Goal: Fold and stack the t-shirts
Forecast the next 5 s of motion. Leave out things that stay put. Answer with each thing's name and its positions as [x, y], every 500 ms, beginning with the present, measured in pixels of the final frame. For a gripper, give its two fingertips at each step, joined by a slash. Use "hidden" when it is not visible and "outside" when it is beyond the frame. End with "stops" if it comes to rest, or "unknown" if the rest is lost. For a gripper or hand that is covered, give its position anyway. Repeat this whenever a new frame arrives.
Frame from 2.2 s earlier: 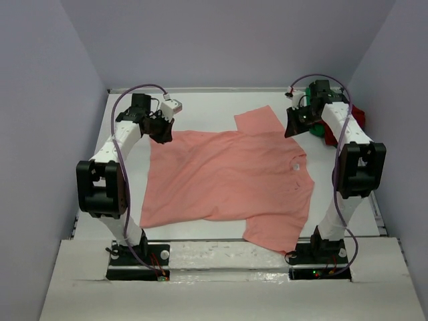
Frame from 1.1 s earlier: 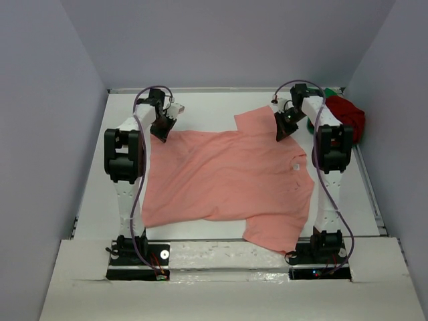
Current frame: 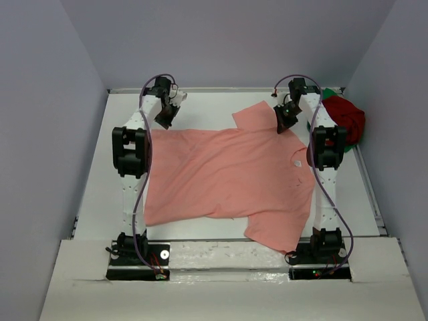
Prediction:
pink t-shirt: [236, 175] [236, 175] [236, 174] [234, 168] [234, 158] stops
robot's left gripper: [169, 129]/[169, 129] [167, 141]/[167, 141] [168, 141]/[168, 141] [166, 129]/[166, 129] [163, 123]/[163, 123] [161, 114]/[161, 114] [138, 153]/[153, 161] [133, 171]/[149, 181] [133, 177]/[148, 187] [132, 179]/[147, 189] [130, 182]/[145, 192]
robot's right gripper: [280, 133]/[280, 133] [280, 133]/[280, 133] [280, 133]/[280, 133] [280, 127]/[280, 127] [282, 110]/[282, 110] [281, 110]/[298, 101] [292, 138]/[307, 132] [291, 174]/[301, 171] [296, 186]/[304, 181] [298, 195]/[304, 190] [301, 196]/[302, 195]

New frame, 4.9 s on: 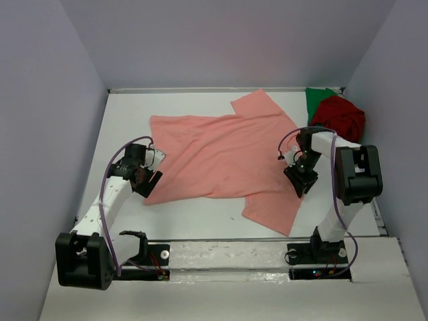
robot's left gripper: [130, 181]/[145, 191] [130, 183]/[145, 193] [134, 188]/[146, 200] [145, 195]/[152, 208] [145, 194]/[152, 207] [147, 198]/[147, 198] [151, 179]/[151, 179] [150, 177]/[150, 177] [153, 177]/[153, 177] [154, 178]/[154, 178] [146, 165]/[153, 177]
robot's right gripper: [299, 197]/[304, 193] [299, 191]/[299, 191] [296, 180]/[296, 180] [294, 180]/[294, 180] [294, 180]/[294, 180] [293, 180]/[293, 180] [294, 179]/[294, 179] [294, 175]/[294, 175] stops

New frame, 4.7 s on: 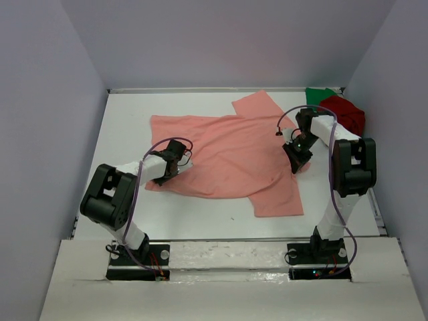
robot's left gripper: [153, 177]/[153, 178] [146, 163]/[151, 172] [153, 174]/[154, 177] [153, 181]/[155, 186] [155, 178]/[157, 183] [154, 181]/[155, 186] [152, 179]/[154, 184] [153, 180]/[154, 184] [153, 182]/[153, 182] [155, 170]/[155, 170] [148, 158]/[148, 158]
robot's right gripper: [294, 173]/[294, 173] [293, 173]/[293, 173] [293, 173]/[293, 173] [293, 173]/[293, 173] [293, 174]/[293, 174] [292, 174]/[292, 174] [292, 174]/[292, 174] [292, 174]/[292, 174] [292, 174]/[292, 174] [292, 172]/[292, 172] [296, 160]/[296, 160]

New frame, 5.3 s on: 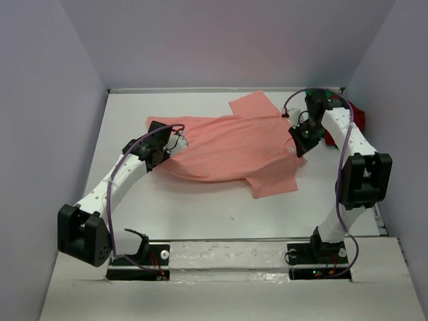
robot's left gripper: [145, 158]/[145, 158] [145, 161]/[145, 161] [146, 163]/[146, 163] [147, 167]/[149, 171] [154, 174]/[157, 181] [159, 171]/[161, 175] [155, 171]/[157, 175] [154, 172]/[157, 177] [155, 177]/[157, 181] [156, 179]/[156, 179] [151, 138]/[151, 138]
robot's right gripper: [299, 156]/[299, 156] [299, 157]/[299, 157] [299, 158]/[299, 158] [299, 163]/[299, 163] [298, 168]/[298, 168] [297, 170]/[297, 170] [297, 170]/[297, 170] [297, 170]/[297, 170] [297, 170]/[297, 170] [298, 170]/[298, 170] [298, 162]/[298, 162]

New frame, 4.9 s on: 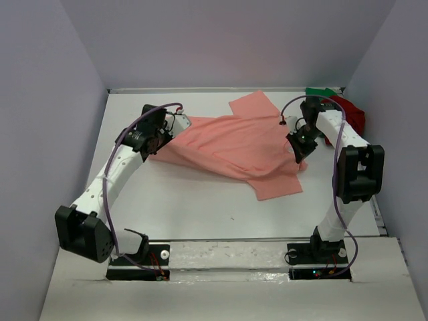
pink t-shirt: [239, 144] [239, 139] [239, 134] [232, 136] [221, 143] [224, 159] [229, 104] [237, 117] [221, 152] [217, 134] [223, 108]
robot's left gripper: [154, 141]/[154, 141] [142, 147]/[142, 147] [133, 139]/[133, 139] [119, 130]/[119, 130] [86, 99]/[86, 99] [115, 97]/[115, 97] [134, 57]/[134, 57] [104, 104]/[104, 104] [110, 118]/[110, 118] [128, 93]/[128, 93] [109, 53]/[109, 53]
robot's right gripper: [297, 162]/[297, 162] [302, 150]/[302, 150] [307, 144]/[307, 144] [317, 136]/[317, 136] [359, 104]/[359, 104] [337, 89]/[337, 89] [318, 67]/[318, 67] [342, 94]/[342, 94] [337, 109]/[337, 109] [310, 91]/[310, 91] [329, 58]/[329, 58]

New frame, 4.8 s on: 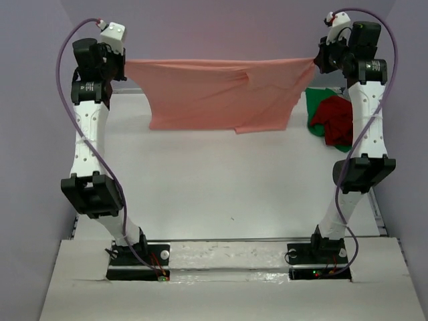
pink t-shirt: [221, 94] [228, 131] [233, 161] [233, 162] [233, 162] [233, 162] [233, 162] [235, 160] [236, 156] [239, 149] [240, 145]
robot's left gripper: [123, 62]/[123, 62] [110, 108]/[119, 112] [114, 135]/[140, 153] [147, 150]/[150, 152] [159, 144]/[159, 144] [171, 131]/[171, 131] [173, 138]/[173, 138] [174, 136]/[174, 136] [176, 131]/[176, 131] [162, 124]/[162, 124] [155, 120]/[155, 120]
robot's right gripper: [318, 59]/[318, 59] [329, 108]/[329, 108] [318, 134]/[344, 121] [306, 145]/[306, 145] [293, 135]/[293, 135] [285, 124]/[285, 124] [280, 138]/[280, 138] [279, 141]/[279, 141] [282, 134]/[282, 134] [287, 122]/[287, 122] [274, 124]/[289, 118]

